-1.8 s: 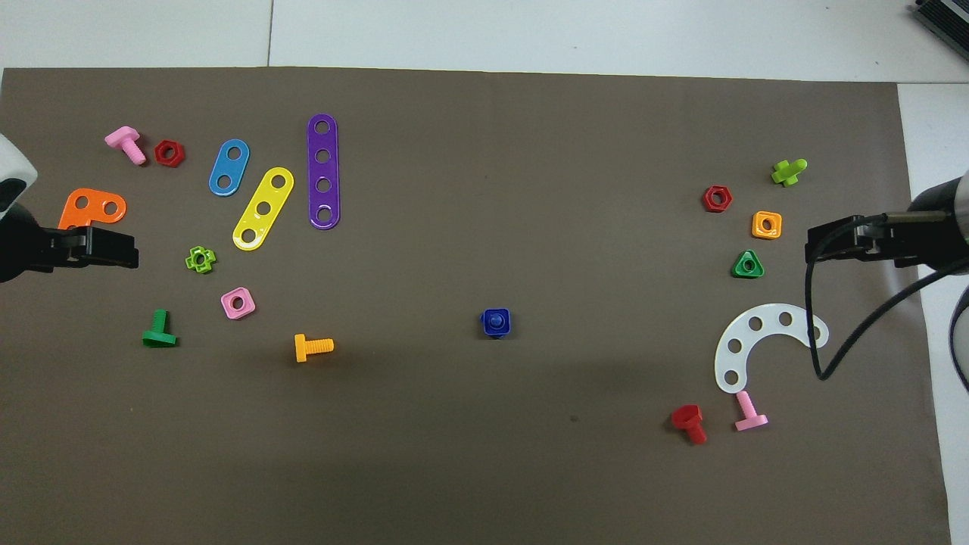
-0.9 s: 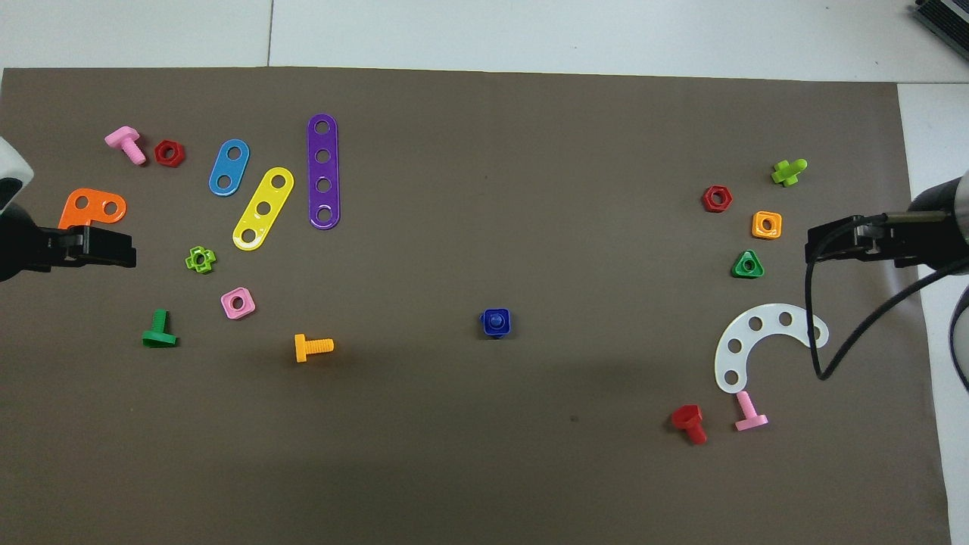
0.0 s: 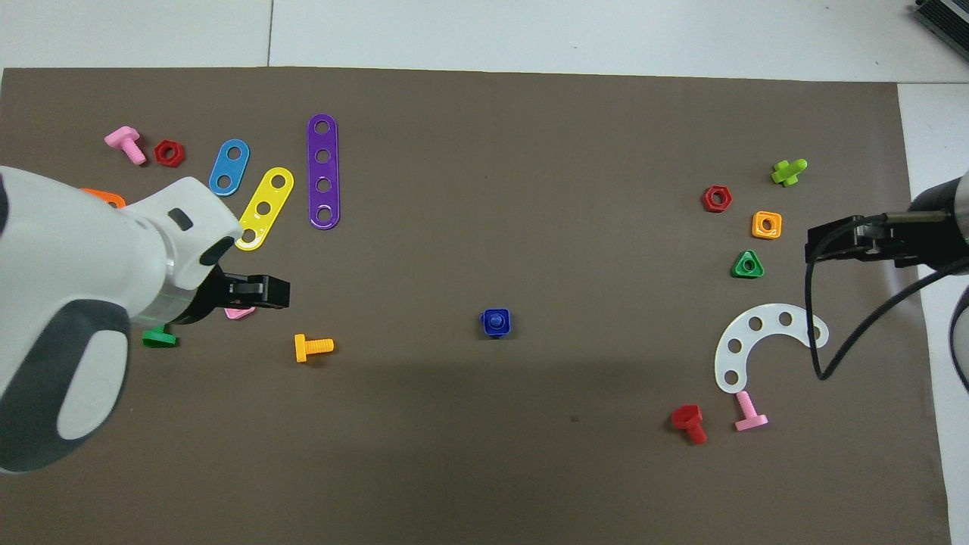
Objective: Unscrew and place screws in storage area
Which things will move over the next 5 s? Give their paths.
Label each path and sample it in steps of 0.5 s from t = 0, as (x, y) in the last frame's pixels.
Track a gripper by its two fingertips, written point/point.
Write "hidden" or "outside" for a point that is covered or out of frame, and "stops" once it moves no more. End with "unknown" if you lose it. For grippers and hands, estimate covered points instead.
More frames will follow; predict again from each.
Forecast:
blue square nut: (495, 322) (495, 322) (495, 322) (495, 322) (495, 322) hidden hidden hidden hidden (460, 289) (394, 282)
robot's left gripper: (274, 296)/(206, 296) (404, 285)/(344, 297) (463, 278)/(409, 293) (501, 281)/(452, 296) (516, 294)/(470, 303) (513, 301)/(472, 306) (510, 307)/(471, 309) (502, 308)/(477, 309) (501, 307)/(475, 308) (484, 282)/(456, 286) (390, 256)/(363, 263)

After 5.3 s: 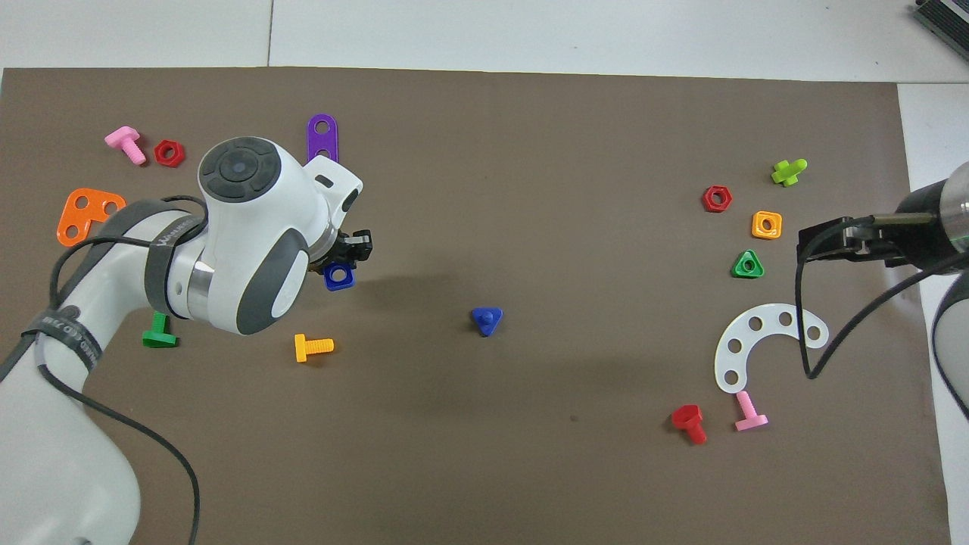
blue square nut: (339, 276) (314, 288) stops
blue triangular-head screw: (486, 319) (486, 319) (486, 319) (486, 319) hidden hidden hidden hidden hidden hidden (622, 262)
robot's left gripper: (338, 260)/(311, 265) (323, 275)/(296, 277) (335, 274)/(282, 278) (287, 294)/(229, 294) (201, 308)/(138, 310) (152, 311)/(79, 315) (121, 311)/(39, 315) (111, 301)/(27, 304) (112, 301)/(28, 304) (112, 297)/(27, 300) (111, 286)/(28, 291)
robot's right gripper: (871, 256)/(791, 254) (753, 267)/(681, 265) (652, 297)/(585, 298) (560, 305)/(502, 305) (521, 318)/(467, 318) (509, 319)/(461, 322) (507, 312)/(461, 316) (507, 312)/(465, 316) (492, 313)/(482, 314) (545, 274)/(534, 273) (659, 242)/(648, 242)

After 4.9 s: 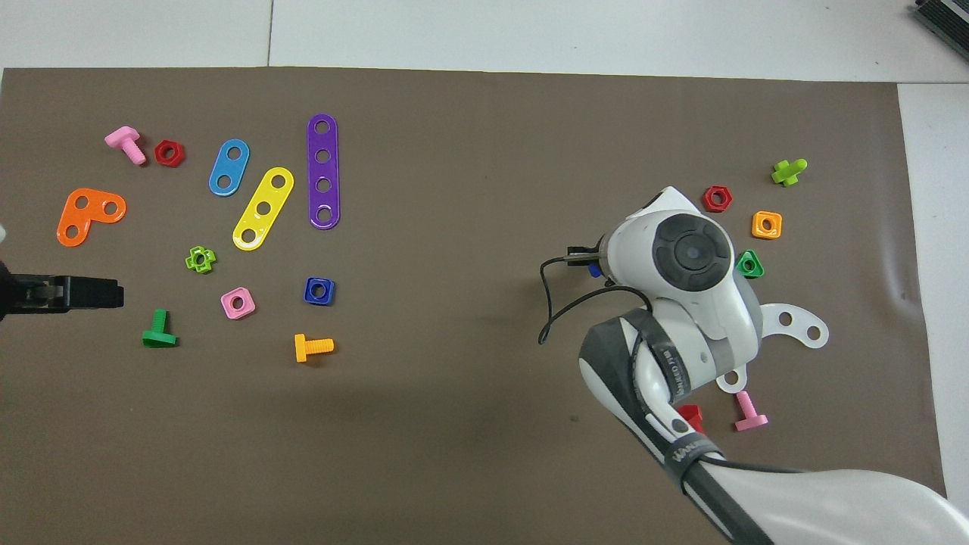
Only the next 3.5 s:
blue triangular-head screw: (601, 268) (655, 258) (683, 261) stops
robot's left gripper: (113, 292)/(30, 296) (109, 261)/(27, 266) (114, 253)/(33, 257) (117, 264)/(36, 266) stops
robot's right gripper: (626, 249)/(615, 249) (700, 239)/(689, 240) (695, 249)/(679, 250) (721, 237)/(668, 241) (773, 231)/(708, 232) (859, 229)/(779, 228) (908, 239)/(823, 234) (890, 251)/(806, 247)

